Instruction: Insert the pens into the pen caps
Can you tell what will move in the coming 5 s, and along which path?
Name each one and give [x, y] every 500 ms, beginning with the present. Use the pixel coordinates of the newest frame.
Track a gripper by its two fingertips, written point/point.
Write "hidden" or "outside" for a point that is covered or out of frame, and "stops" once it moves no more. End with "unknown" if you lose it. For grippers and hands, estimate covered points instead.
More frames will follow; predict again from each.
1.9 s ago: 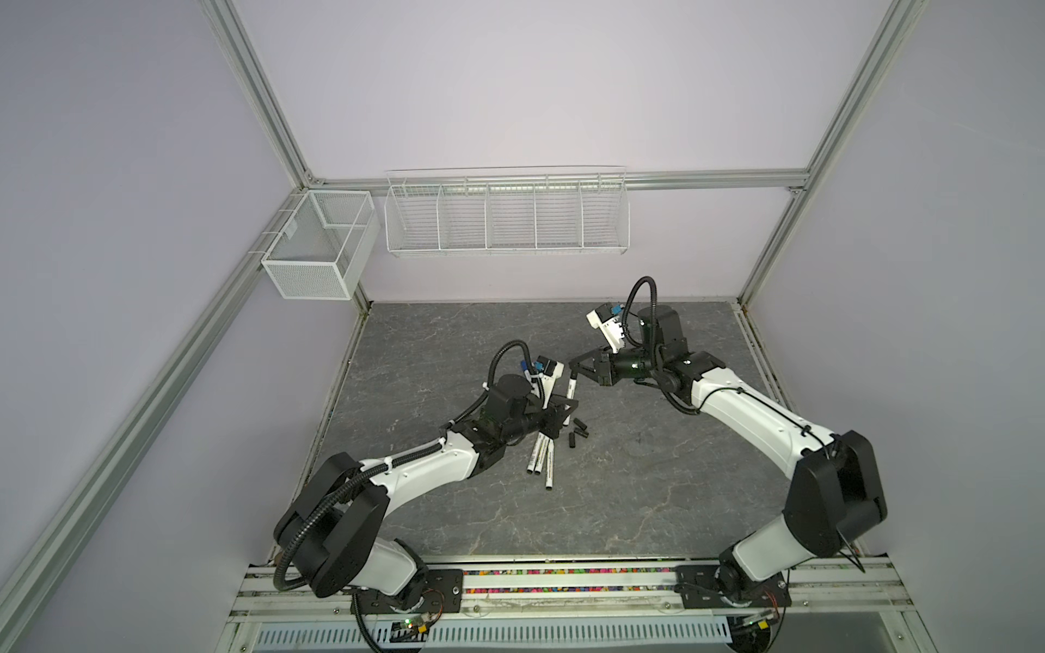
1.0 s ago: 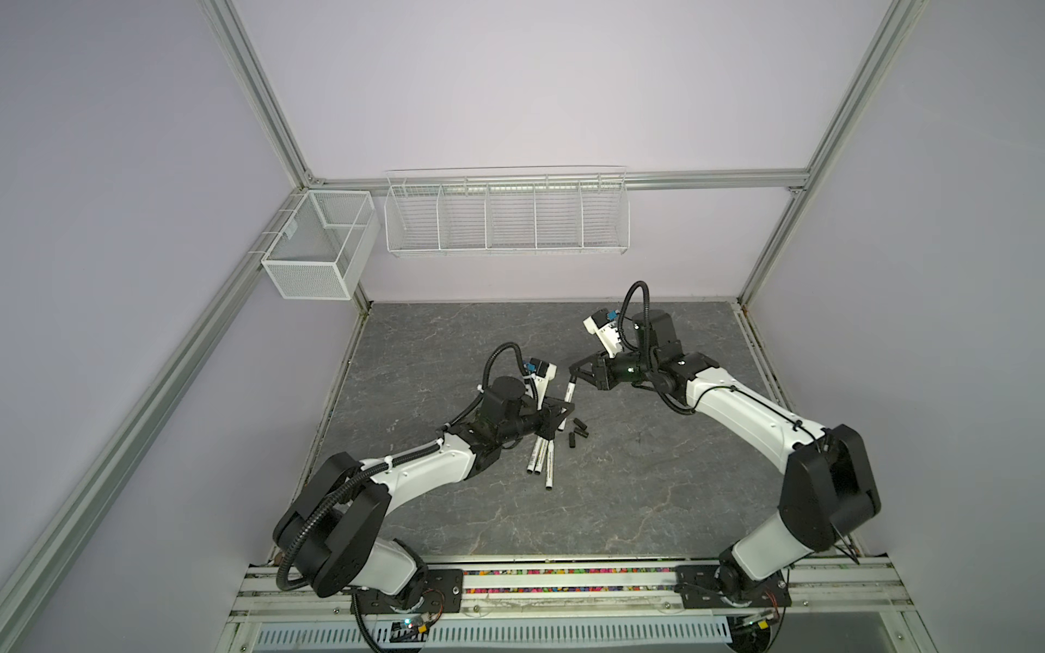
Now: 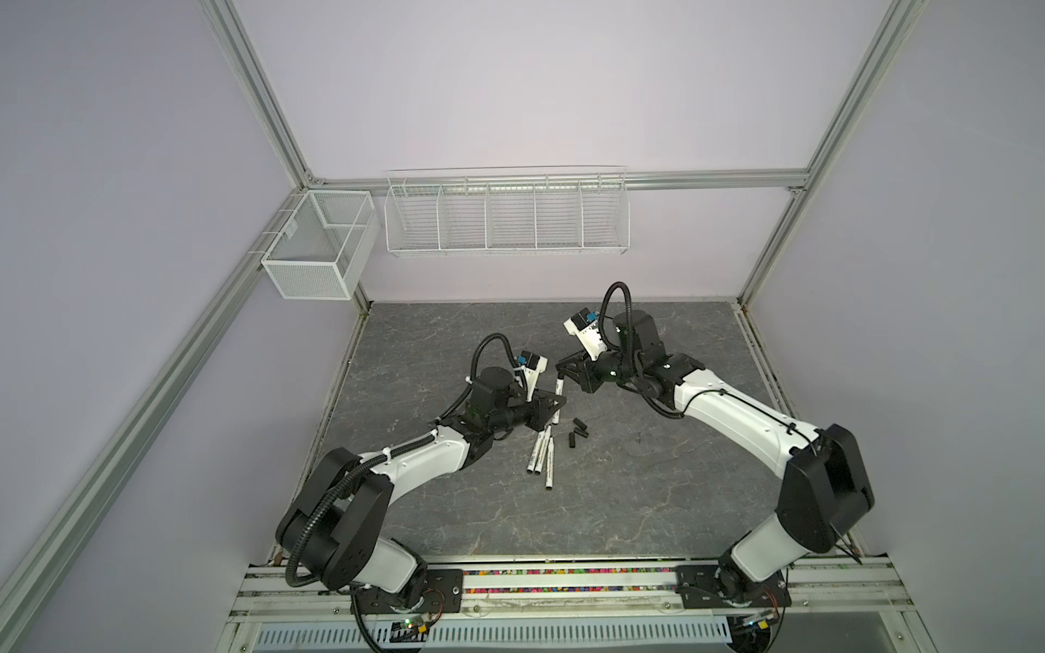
white marker pen: [557, 398] [556, 395] [556, 393] [525, 362] [508, 386] [512, 390] [514, 387] [517, 384] stops
black pen cap: [560, 371] [557, 368] [562, 367] [517, 335] [495, 361] hidden hidden hidden hidden hidden [526, 358]
robot's left gripper: [559, 395]/[561, 396] [556, 391]/[558, 392] [559, 379]/[561, 381] [517, 349]/[520, 349] [506, 376]/[508, 375] [502, 388]/[515, 381] [502, 389]/[518, 380] [504, 385]/[519, 377] [503, 384]/[524, 374] [506, 386]/[523, 376] [514, 385]/[530, 375]
robot's right gripper: [558, 371]/[561, 369] [554, 370]/[557, 368] [563, 367]/[565, 365] [578, 389]/[589, 387] [588, 380]/[599, 380] [590, 383]/[601, 383] [591, 386]/[602, 386] [593, 386]/[603, 386] [594, 385]/[605, 385] [573, 396]/[584, 395] [534, 390]/[543, 391]

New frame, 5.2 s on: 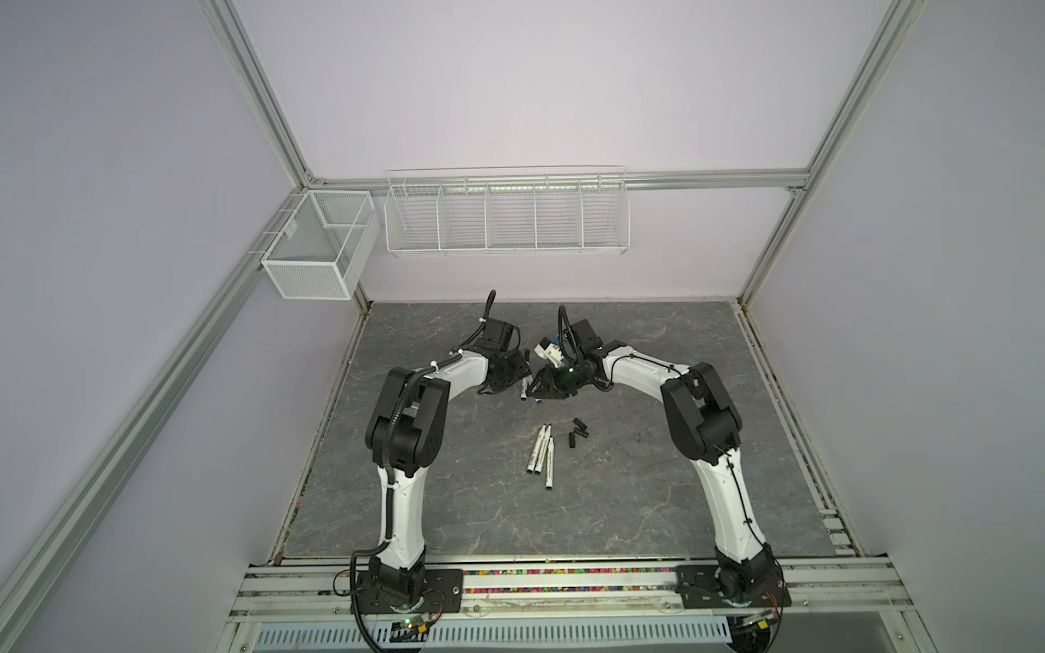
robot's left gripper: [515, 385]/[531, 375] [515, 384]/[531, 374] [513, 385]/[530, 375] [511, 392]/[528, 383] [513, 391]/[529, 382] [514, 389]/[529, 379] [514, 390]/[530, 381] [497, 429]/[518, 424] [510, 456]/[531, 460] [516, 449]/[536, 454] [515, 455]/[528, 457]
robot's right gripper: [527, 394]/[534, 395] [517, 393]/[524, 396] [517, 393]/[524, 397] [519, 393]/[526, 396] [514, 393]/[520, 396] [513, 400]/[518, 403] [516, 396]/[521, 398] [541, 384]/[546, 386] [567, 377]/[574, 379] stops

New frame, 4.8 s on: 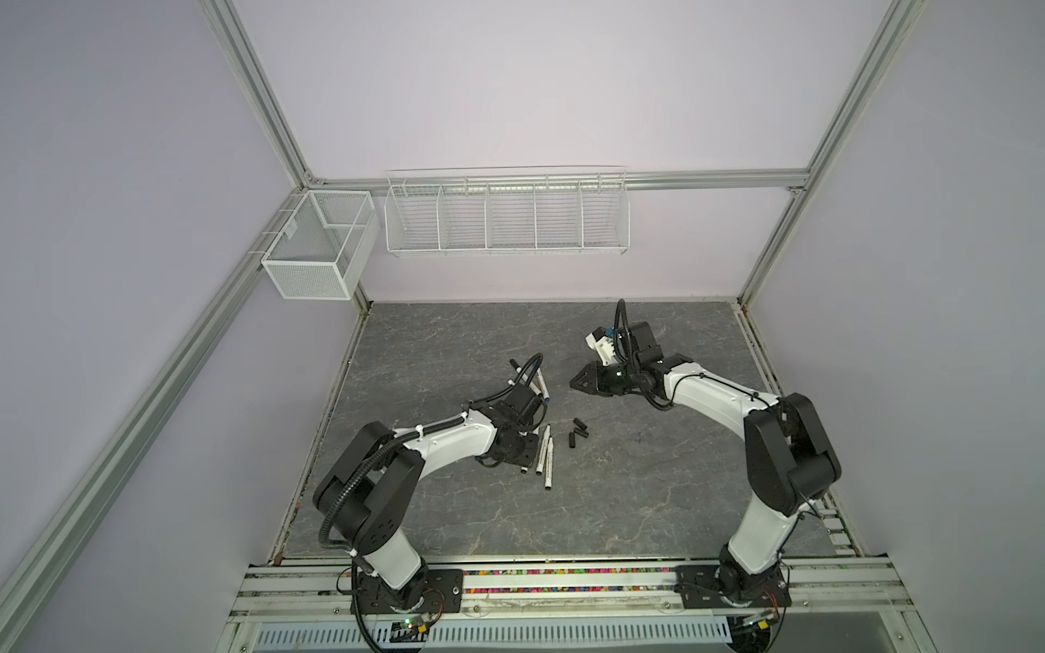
white marker pen: [529, 447] [522, 444] [515, 403] [536, 396] [542, 391] [548, 385] [549, 380] [536, 383] [522, 385] stops
robot's left gripper: [514, 454]/[532, 458] [518, 454]/[520, 454] [515, 411]/[517, 411] [535, 403]/[537, 403] [540, 403]/[542, 403] [542, 396]/[553, 397] [554, 390]/[556, 390] [531, 396]/[535, 395] stops
robot's right gripper: [570, 384]/[577, 385] [570, 384]/[577, 385] [566, 381]/[576, 382] [531, 382]/[542, 379] [531, 383]/[534, 382] [539, 377]/[542, 377] [540, 373]/[542, 373] [560, 410]/[573, 407] [570, 449]/[584, 443] [561, 443]/[574, 436] [566, 440]/[568, 438]

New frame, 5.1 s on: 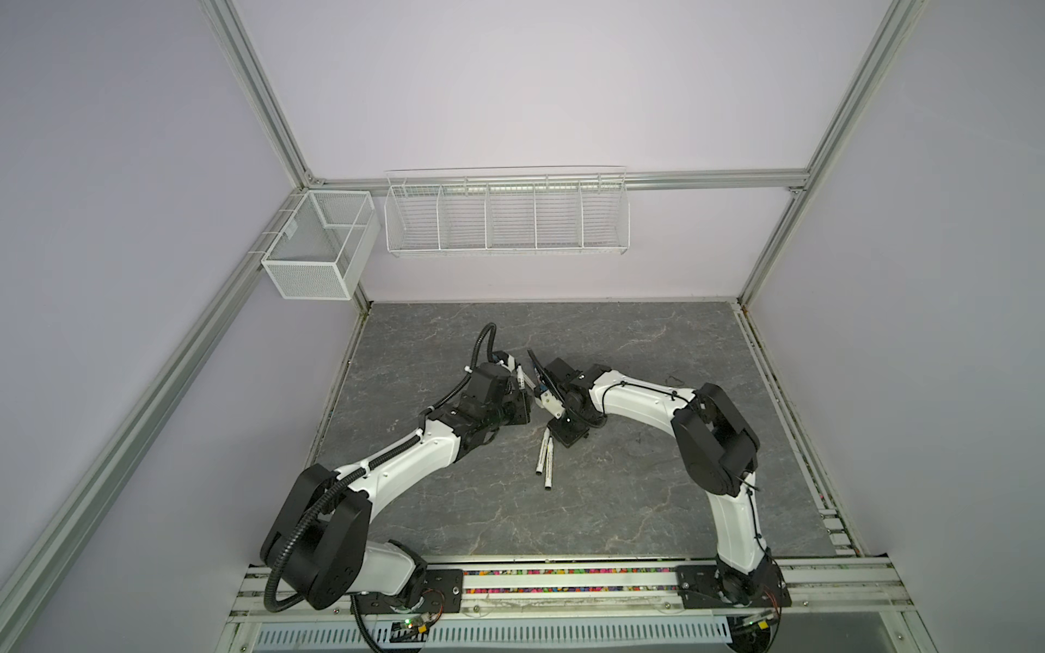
white marker pen: [522, 387] [543, 399] [555, 397] [557, 399] [558, 400] [567, 398] [575, 395] [572, 387] [568, 369] [567, 366] [575, 382]
black pen cap: hidden [567, 379] [560, 366] [561, 368] [563, 371] [571, 368] [578, 366] [579, 358] [573, 341] [570, 338] [581, 353]
robot's left gripper: [526, 401]/[529, 401] [547, 413]/[550, 413] [558, 413]/[561, 414] [558, 414]/[561, 415] [560, 410]/[563, 411] [572, 403]/[575, 404] [579, 402]/[582, 403] [576, 383]/[579, 385] [574, 370]/[577, 372] [572, 364]/[575, 366] [582, 380]/[585, 382]
robot's right gripper: [563, 440]/[566, 437] [570, 368]/[573, 368] [558, 363]/[560, 363] [557, 366]/[559, 366] [559, 370]/[561, 370] [570, 366]/[572, 366] [575, 367]/[576, 366] [577, 357]/[579, 355] [575, 368]/[580, 362] [588, 364]/[596, 358] [577, 341]/[585, 337]

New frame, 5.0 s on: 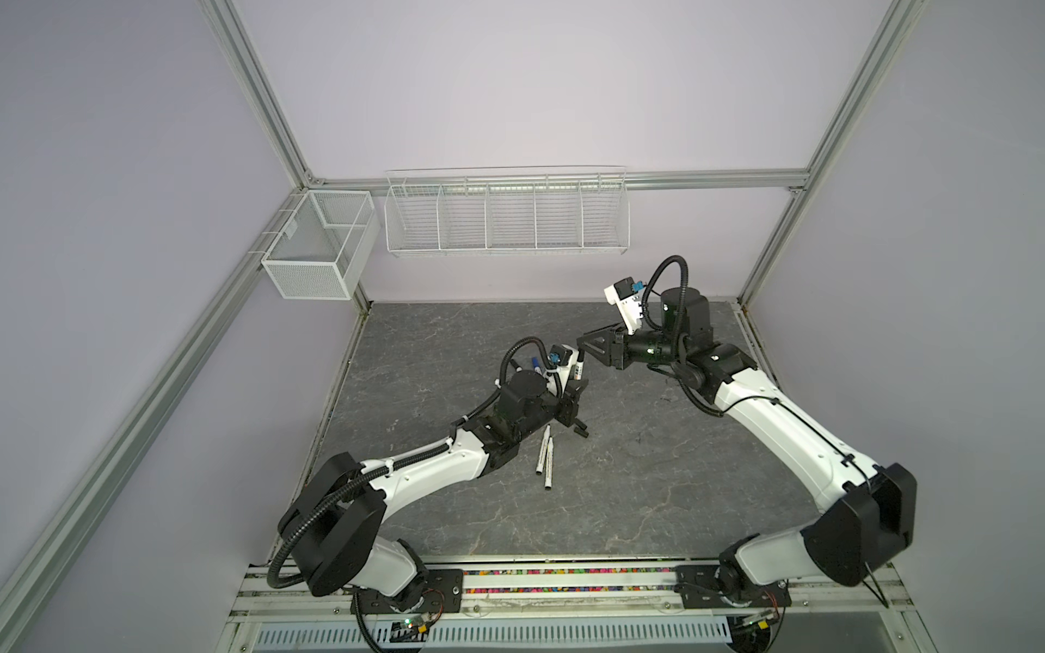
robot's left gripper: [582, 380]/[585, 382] [582, 383]/[585, 385] [577, 392]/[580, 393] [574, 391]/[577, 392] [569, 390]/[572, 391] [566, 389]/[569, 391] [558, 382]/[561, 383] [557, 383]/[560, 384] [560, 349]/[563, 350] [571, 367]/[574, 367] [577, 371]/[580, 371]
robot's right gripper: [577, 341]/[585, 337] [575, 347]/[578, 346] [571, 359]/[574, 357] [580, 356]/[583, 355] [567, 359]/[570, 357] [566, 360]/[569, 358] [560, 356]/[563, 353] [559, 359]/[561, 356] [571, 377]/[581, 372] [575, 349]/[585, 347] [566, 345]/[572, 344]

